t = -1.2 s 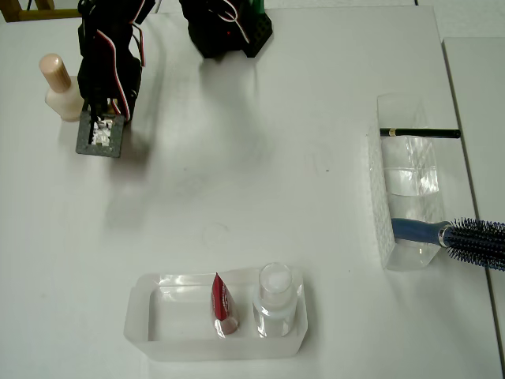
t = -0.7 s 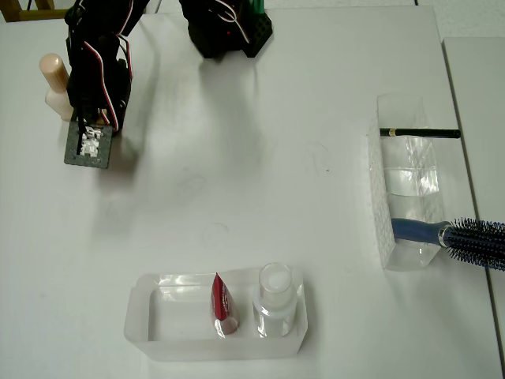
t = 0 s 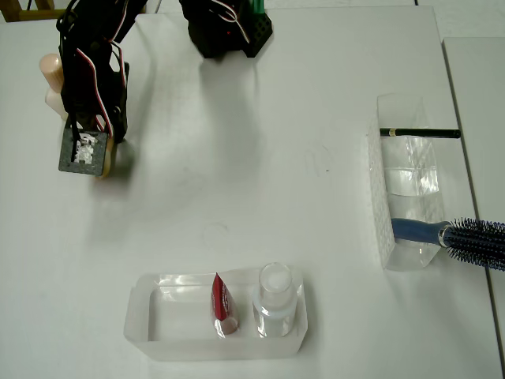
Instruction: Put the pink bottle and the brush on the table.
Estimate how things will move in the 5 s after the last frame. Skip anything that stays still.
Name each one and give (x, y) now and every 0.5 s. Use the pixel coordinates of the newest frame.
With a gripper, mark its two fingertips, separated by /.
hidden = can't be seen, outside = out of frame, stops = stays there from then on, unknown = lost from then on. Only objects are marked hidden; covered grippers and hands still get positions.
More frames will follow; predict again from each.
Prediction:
gripper: (97, 140)/(110, 142) (98, 137)/(130, 142) (84, 134)/(127, 142) (67, 133)/(127, 159) (94, 179)/(120, 211) (146, 193)/(150, 199) (204, 163)/(205, 163) (216, 145)/(216, 145) (220, 138)/(220, 138) stops

